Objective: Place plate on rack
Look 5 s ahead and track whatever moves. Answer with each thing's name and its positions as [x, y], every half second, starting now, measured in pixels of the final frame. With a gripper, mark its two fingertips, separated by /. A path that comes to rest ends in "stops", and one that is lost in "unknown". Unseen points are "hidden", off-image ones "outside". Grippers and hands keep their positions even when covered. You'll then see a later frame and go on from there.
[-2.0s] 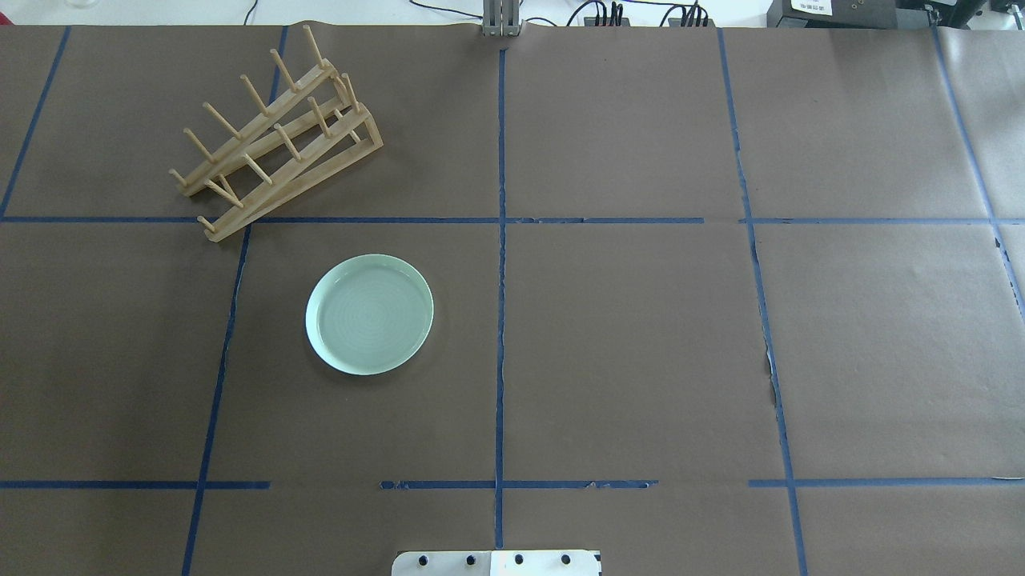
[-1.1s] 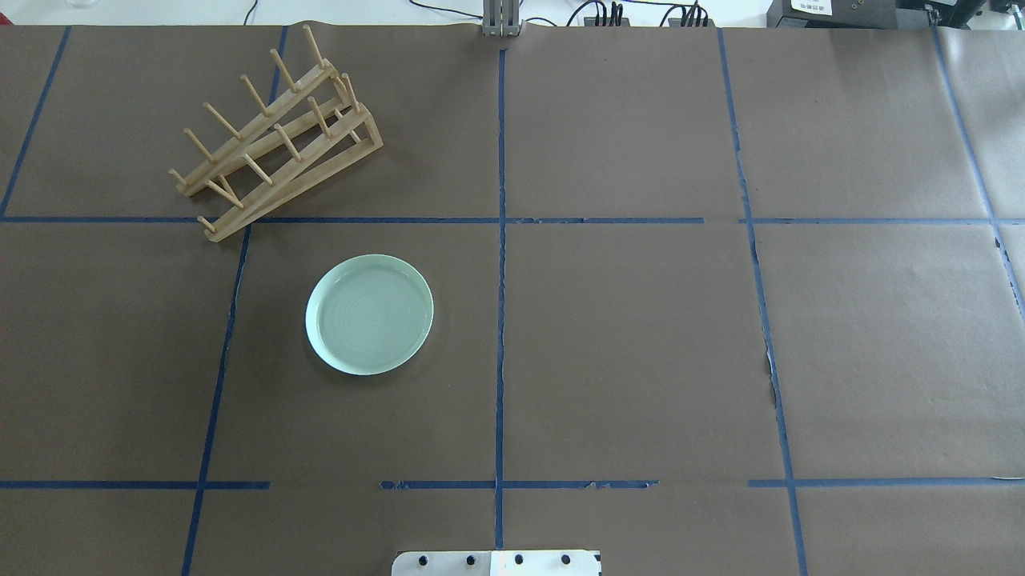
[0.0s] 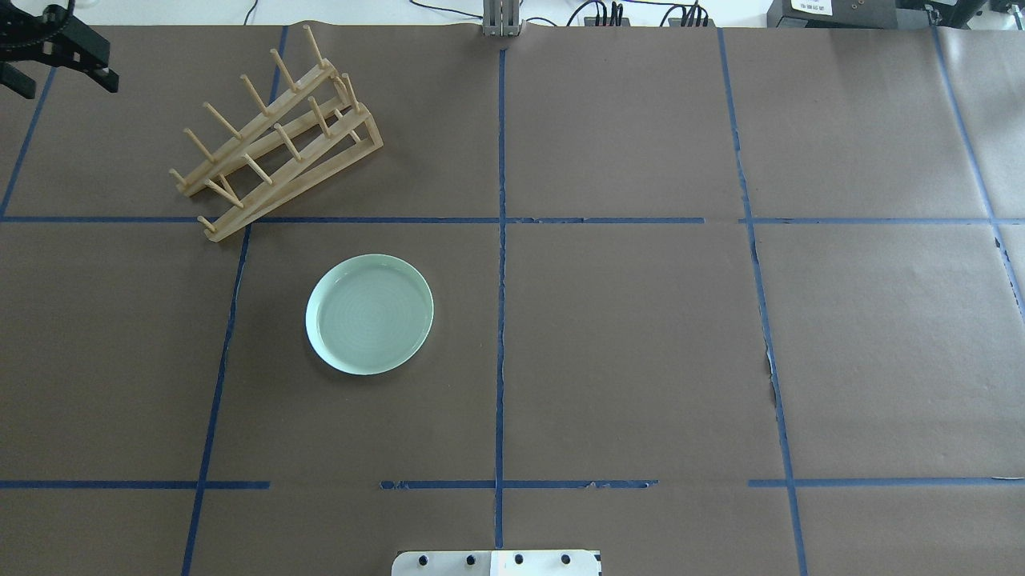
pale green plate: [370, 314] [370, 314] [370, 314] [370, 314] [370, 314] [370, 314] [370, 314] [370, 314] [367, 319] [313, 244] [249, 153]
robot's left gripper: [92, 107]/[167, 101] [212, 161]/[284, 151] [305, 217]/[375, 212] [340, 251]/[407, 250] [366, 289]/[430, 289] [390, 312]/[450, 313] [398, 318]/[455, 319] [415, 318]/[438, 319] [424, 315]/[427, 315] [396, 259]/[398, 259] [335, 135]/[338, 135]

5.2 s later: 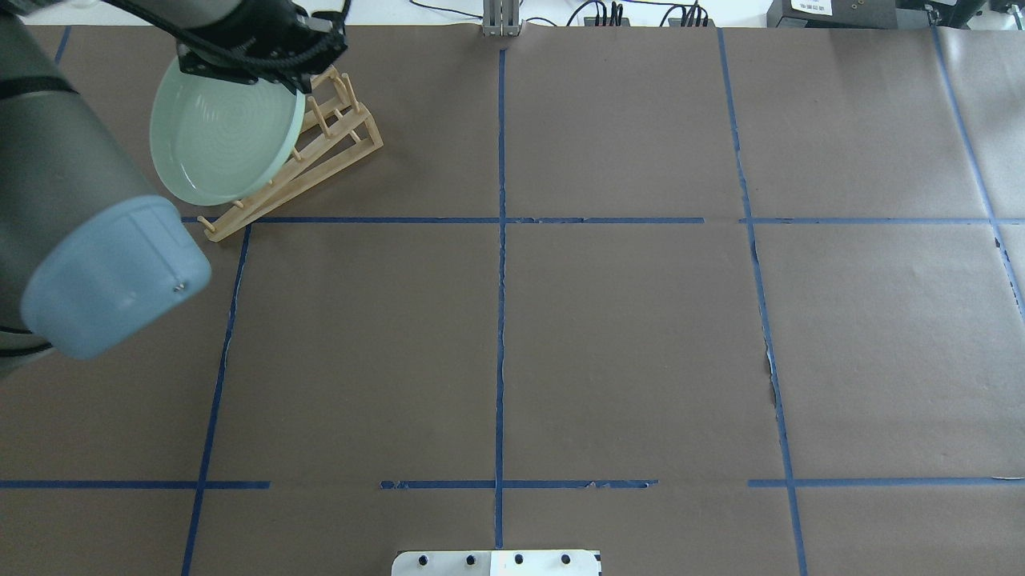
pale green plate: [227, 122] [177, 86] [127, 51] [165, 41] [221, 36] [268, 32] [285, 16] [287, 17] [289, 22] [293, 33] [298, 43]
robot's left gripper: [297, 79]/[300, 78] outside outside outside outside outside outside outside outside outside outside

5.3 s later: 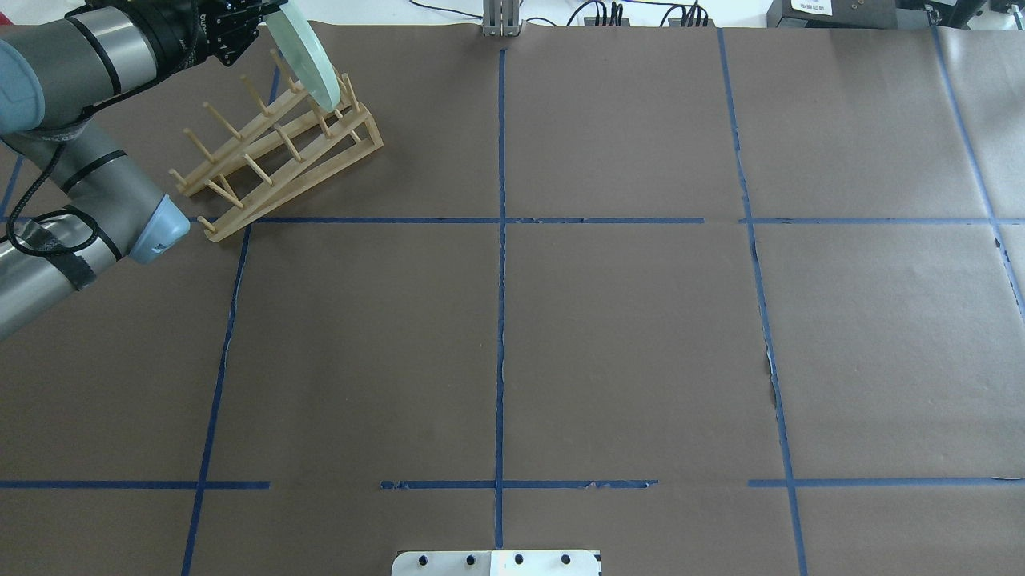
robot's left gripper: outside [290, 11]/[290, 9] [285, 30]/outside [275, 41]/outside [251, 37]/outside [166, 39]/[208, 14] [69, 43]/[135, 45] [37, 89]/[107, 105] [22, 165]/[87, 176] outside outside

